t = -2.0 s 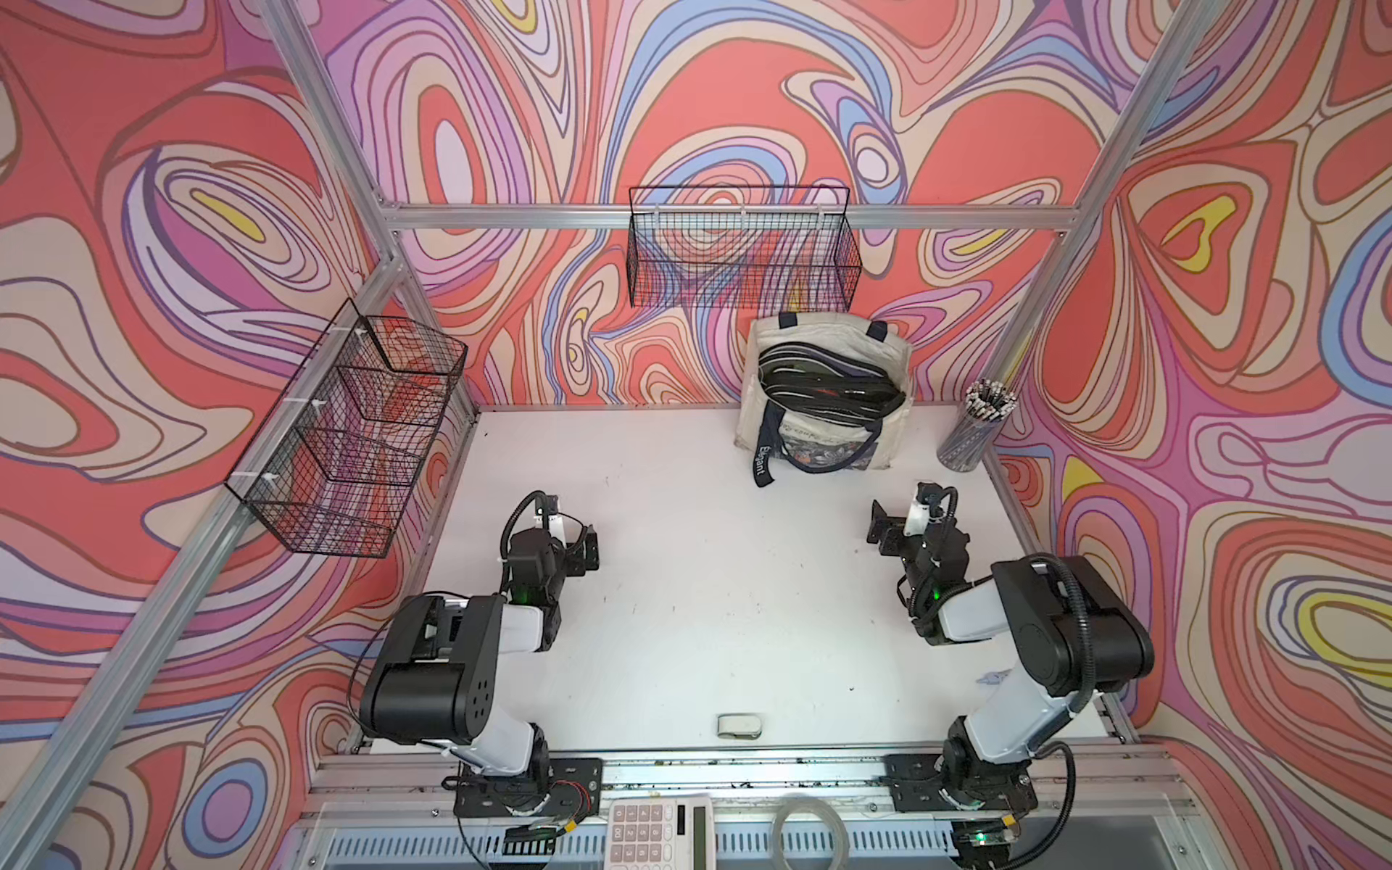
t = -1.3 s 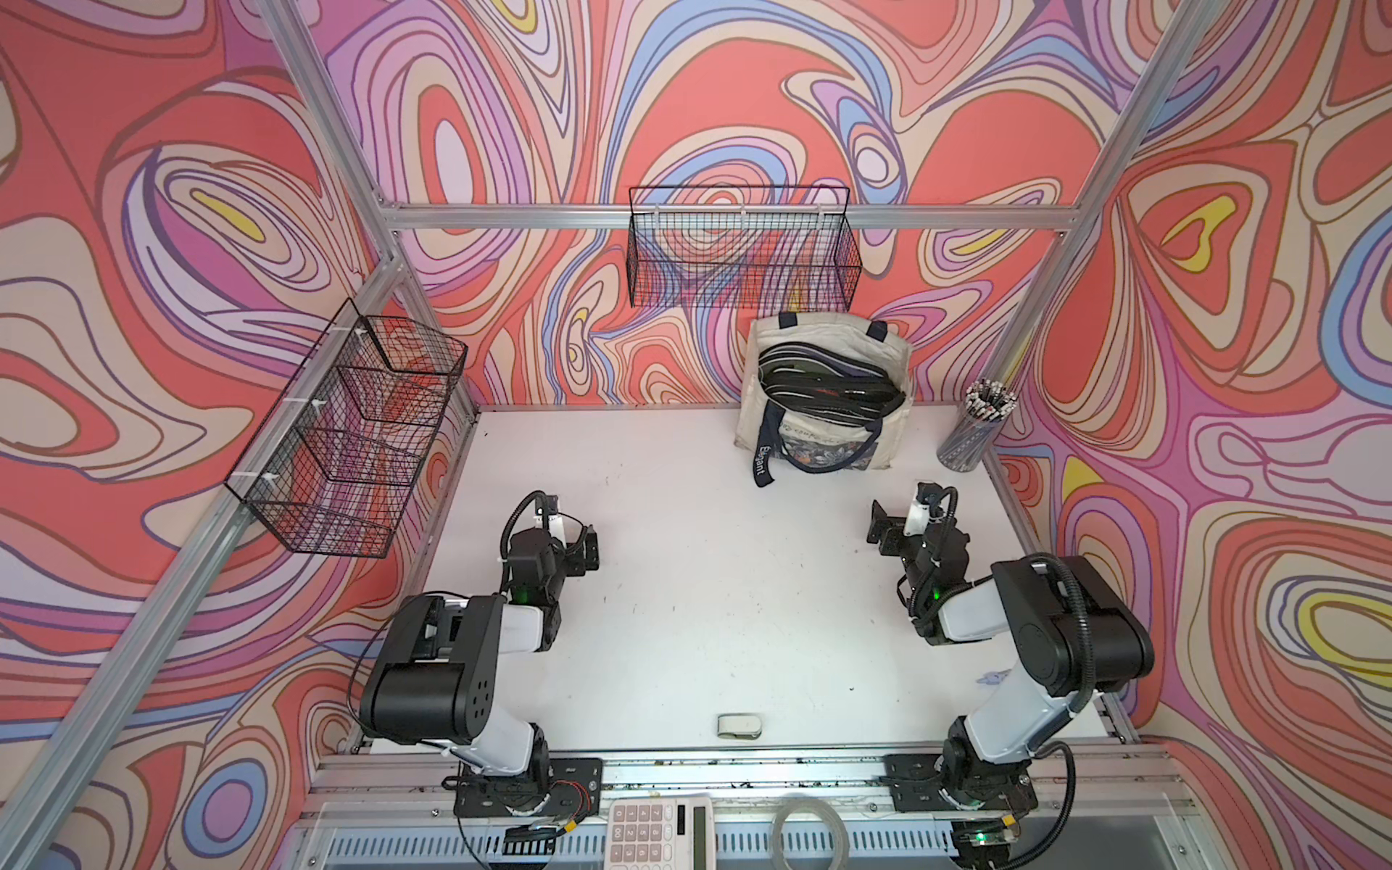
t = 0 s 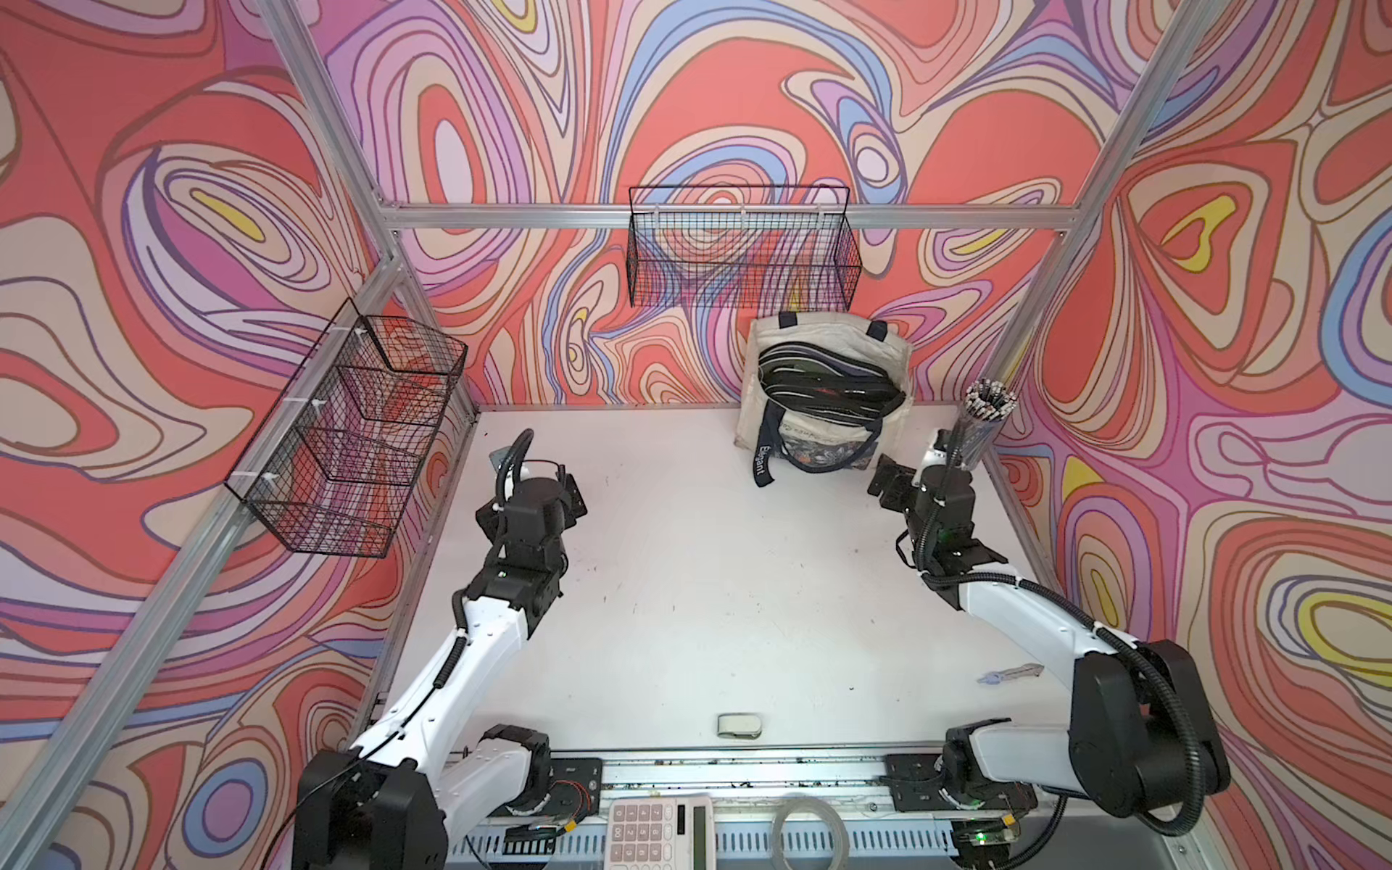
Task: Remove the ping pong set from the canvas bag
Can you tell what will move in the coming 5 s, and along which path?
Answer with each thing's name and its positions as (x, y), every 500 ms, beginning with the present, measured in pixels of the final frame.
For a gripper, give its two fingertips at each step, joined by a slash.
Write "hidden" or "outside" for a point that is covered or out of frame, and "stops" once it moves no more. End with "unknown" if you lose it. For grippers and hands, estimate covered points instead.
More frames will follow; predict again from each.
cream canvas bag: (824, 394) (824, 394) (824, 394) (823, 395) (823, 397) (801, 409) (747, 438) (705, 461) stops
olive green paddle case: (831, 372) (831, 372) (831, 372) (829, 375) (828, 379) (827, 381) hidden hidden (709, 442) stops
robot's left gripper: (500, 498)/(557, 475) (542, 506)/(599, 491) (555, 518)/(611, 505) (556, 517)/(611, 504) (556, 519)/(611, 505) (553, 514)/(608, 497) (543, 506)/(598, 486) (535, 514)/(587, 488) (583, 509)/(631, 481) (606, 522)/(648, 490) (622, 509)/(652, 482)
robot's right gripper: (882, 458)/(934, 473) (781, 410)/(834, 401) (756, 414)/(803, 394) (757, 419)/(782, 405) (767, 413)/(767, 412) (718, 446)/(719, 445) (624, 472)/(629, 467) (630, 434)/(675, 404) (744, 399)/(795, 382) (777, 403)/(823, 396) (776, 412)/(802, 408)

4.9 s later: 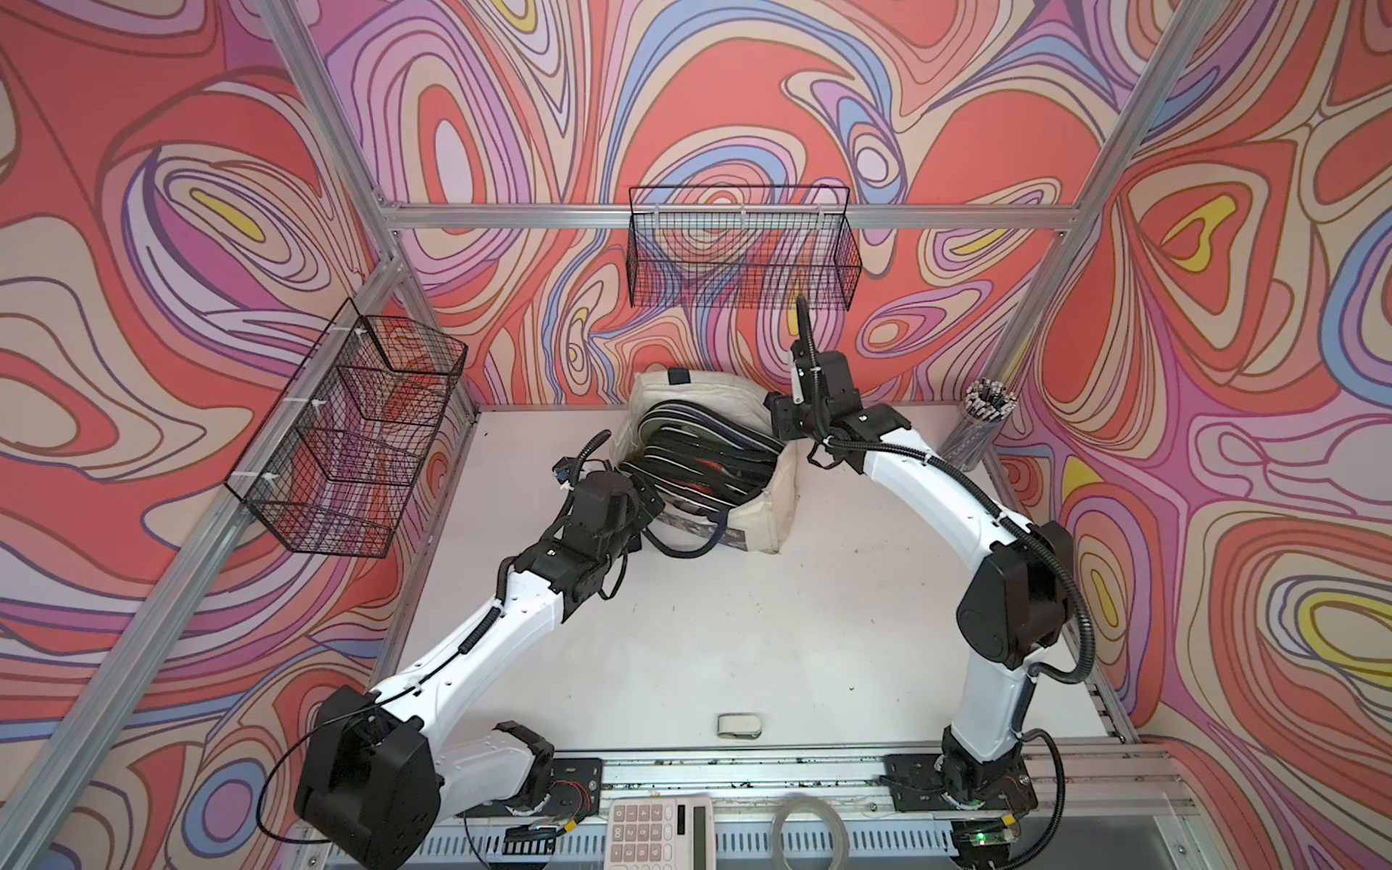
robot's left gripper: (617, 510)/(651, 480) (640, 489)/(640, 489) (610, 477)/(610, 477) (605, 461)/(628, 439) (594, 485)/(625, 455) (613, 480)/(614, 479) (615, 485)/(615, 485) stops
robot's right gripper: (774, 409)/(808, 404) (786, 422)/(786, 422) (756, 469)/(756, 469) (747, 457)/(783, 450) (699, 414)/(733, 401) (672, 436)/(700, 425) (693, 415)/(720, 408) (699, 419)/(722, 414) (700, 419)/(723, 414) (708, 415)/(727, 411) (707, 425)/(719, 421)

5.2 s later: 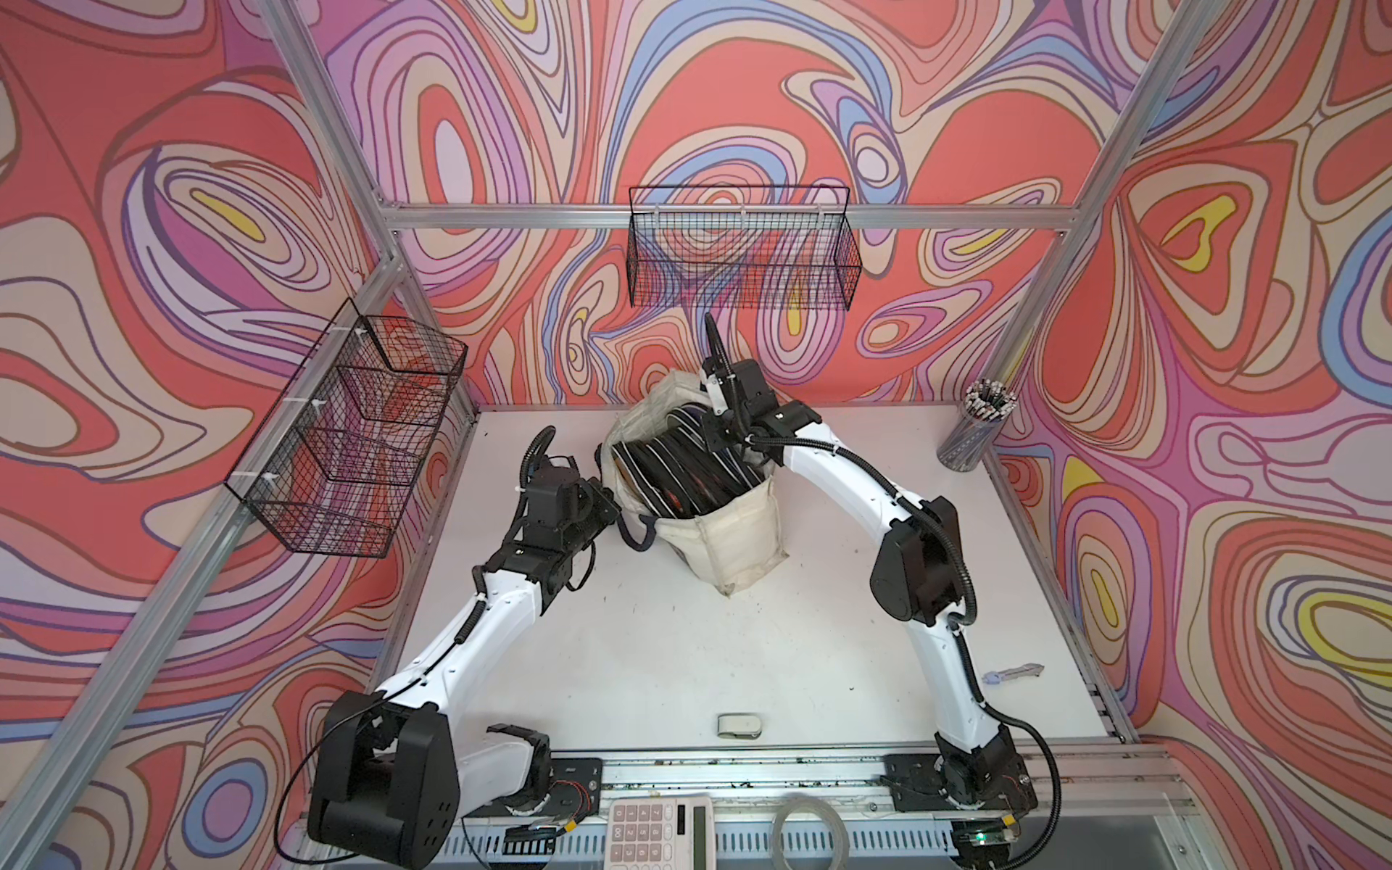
purple paddle case: (718, 446) (713, 450) (713, 442) (720, 409) (792, 363) (861, 419) (849, 443) (811, 455) (806, 464) stops
robot's left gripper: (610, 490)/(610, 490) (601, 488)/(601, 488) (603, 479)/(603, 479) (604, 474)/(604, 474) (606, 472)/(606, 472) (606, 472)/(606, 472) (604, 473)/(604, 473) (604, 473)/(604, 473) (602, 475)/(610, 468) (608, 483)/(626, 464) (617, 483)/(617, 483)
robot's right gripper: (710, 424)/(711, 424) (702, 425)/(703, 425) (702, 415)/(703, 415) (716, 363)/(717, 362) (800, 313)/(801, 313) (880, 381)/(881, 382) (869, 405)/(870, 405) (836, 434)/(836, 435) stops

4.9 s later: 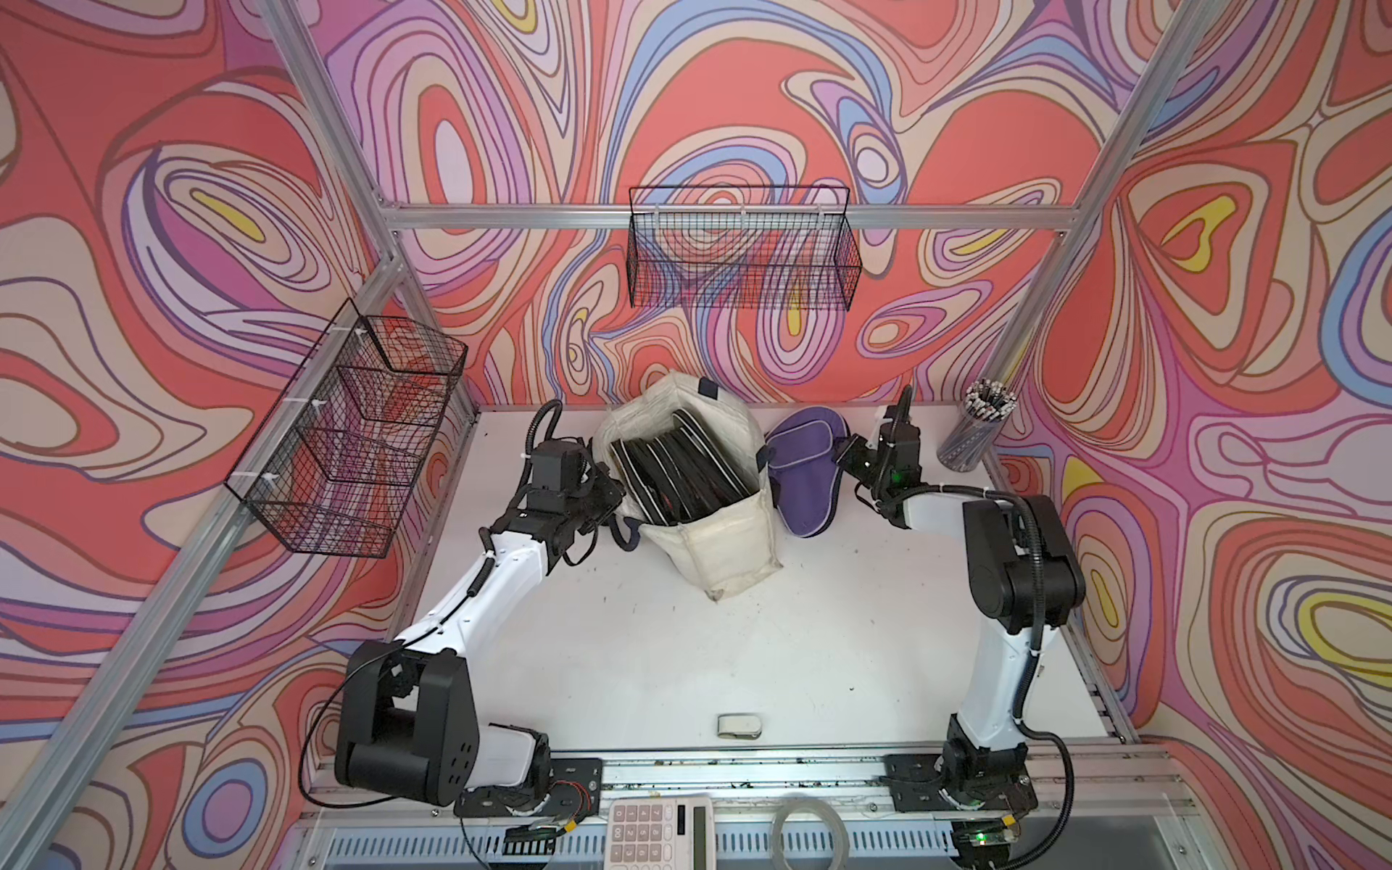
cream canvas bag: (687, 485) (668, 492) (626, 502) stops
purple paddle case: (807, 465) (794, 468) (753, 465) (743, 468) stops
olive green paddle case: (705, 459) (687, 463) (648, 470) stops
robot's left gripper: (621, 482)/(621, 481) (587, 495)/(587, 495) (549, 501)/(549, 501) (548, 501)/(548, 501) (548, 502)/(548, 502) (552, 499)/(552, 499) stops
robot's right gripper: (835, 441)/(836, 442) (826, 443)/(827, 444) (787, 440)/(787, 441) (778, 446)/(780, 447) (764, 447)/(784, 460) (748, 425)/(778, 437) (686, 412)/(731, 410) (611, 418)/(656, 399) (614, 460)/(654, 439) (630, 459)/(664, 442) (637, 455)/(666, 442)

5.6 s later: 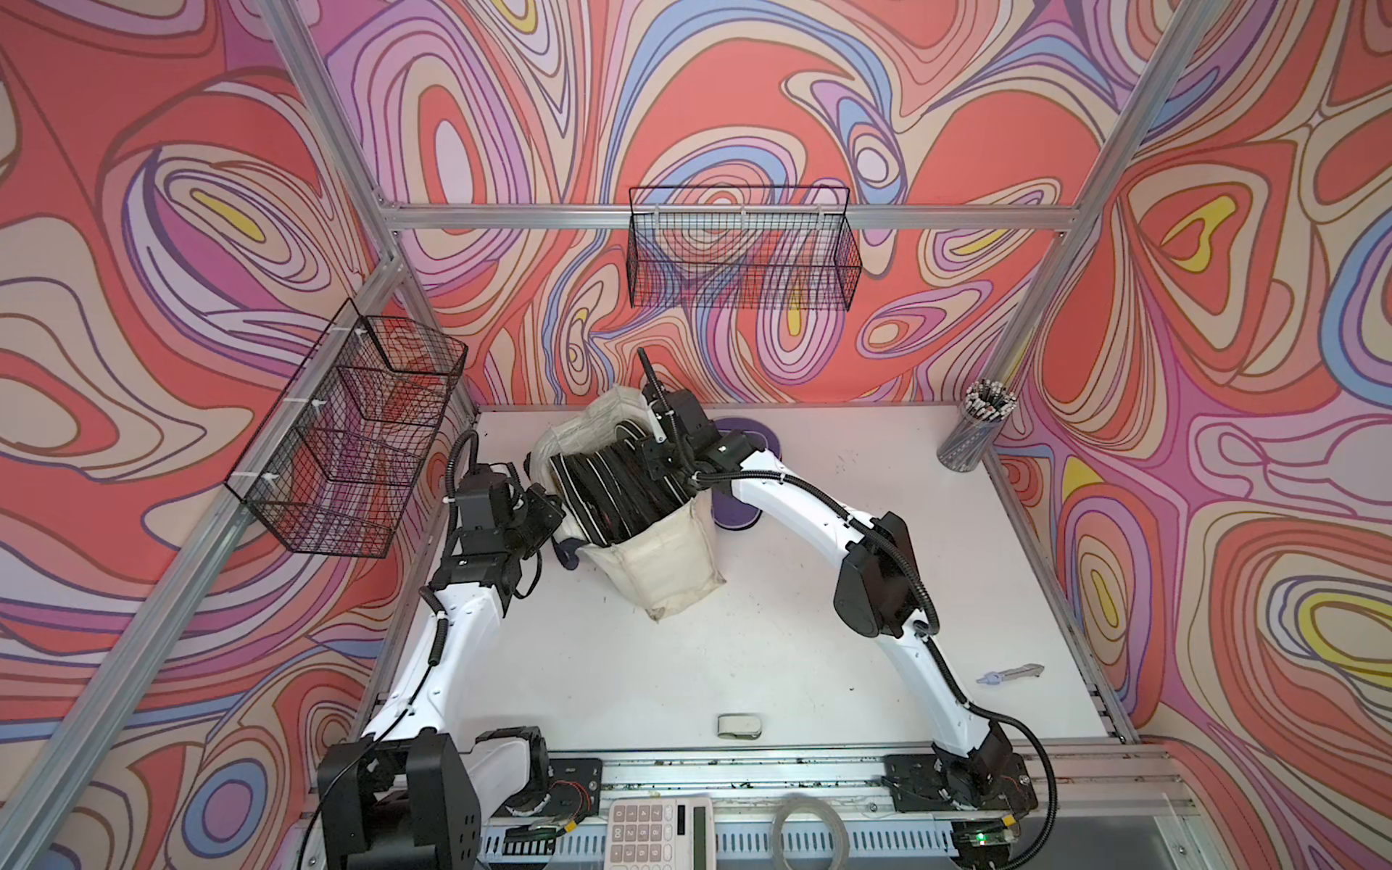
olive green paddle case: (653, 465) (653, 465) (653, 465) (652, 464) (650, 452) (649, 423) (666, 378) (736, 366) (821, 399) (807, 419) (795, 437)
robot's right gripper: (639, 450)/(666, 440) (639, 445)/(664, 436) (649, 439)/(653, 438) (649, 439)/(650, 438) (643, 418)/(644, 418) (647, 385)/(648, 385) (677, 319)/(678, 318) (781, 314)/(782, 315) (862, 363)/(863, 363) (863, 395)/(863, 395) (837, 415)/(837, 415)

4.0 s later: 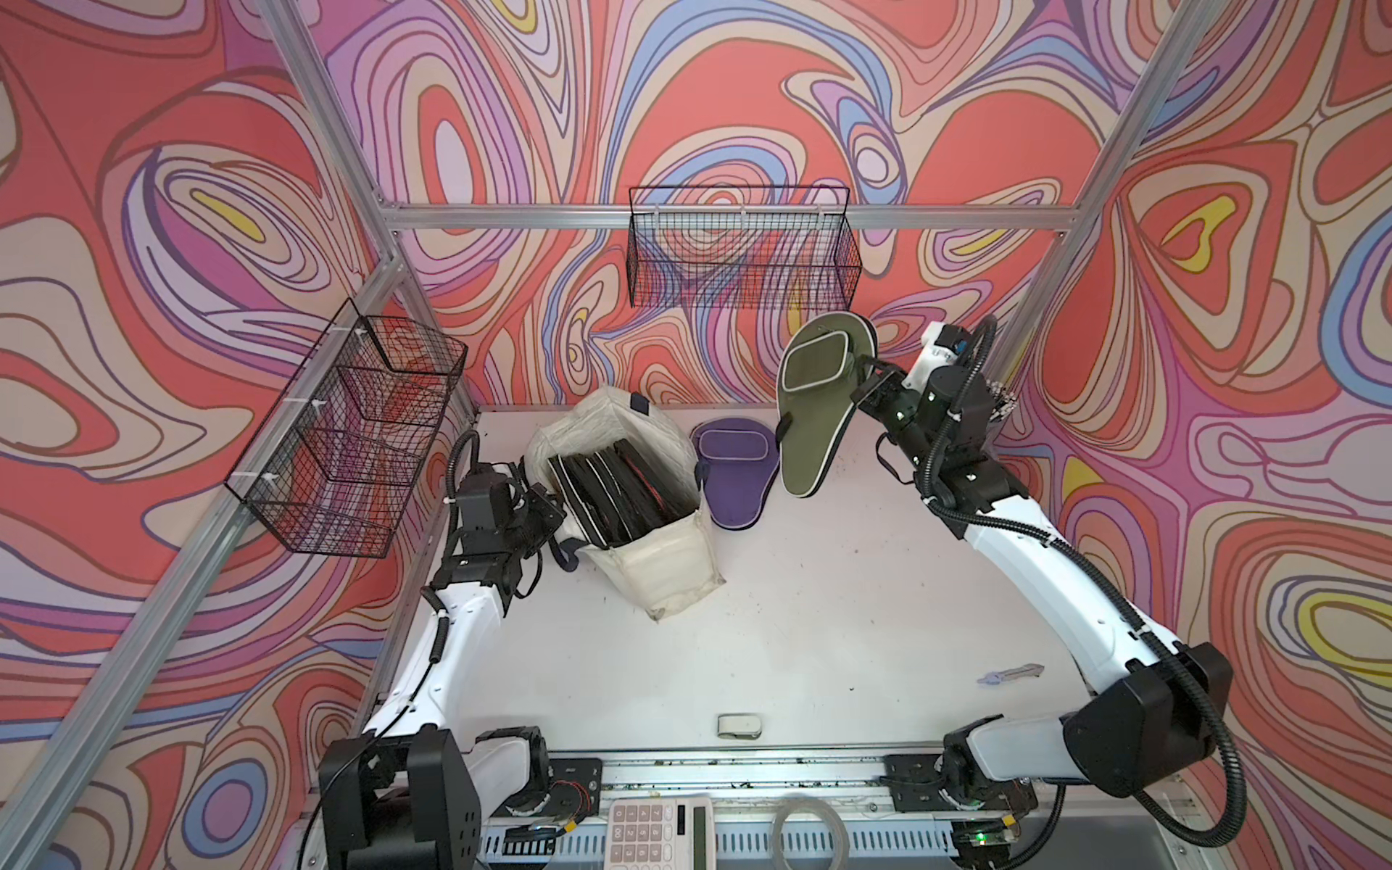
olive green paddle case: (822, 398) (808, 418) (795, 436) (789, 445) (783, 458) (779, 467) stops
robot's right gripper: (861, 358)/(861, 359) (865, 393)/(865, 393) (838, 413)/(838, 414) (833, 422)/(833, 423) (826, 438)/(826, 438) (823, 441)/(822, 448) (818, 430)/(818, 446) (812, 431)/(823, 460) (797, 420)/(824, 443) stops

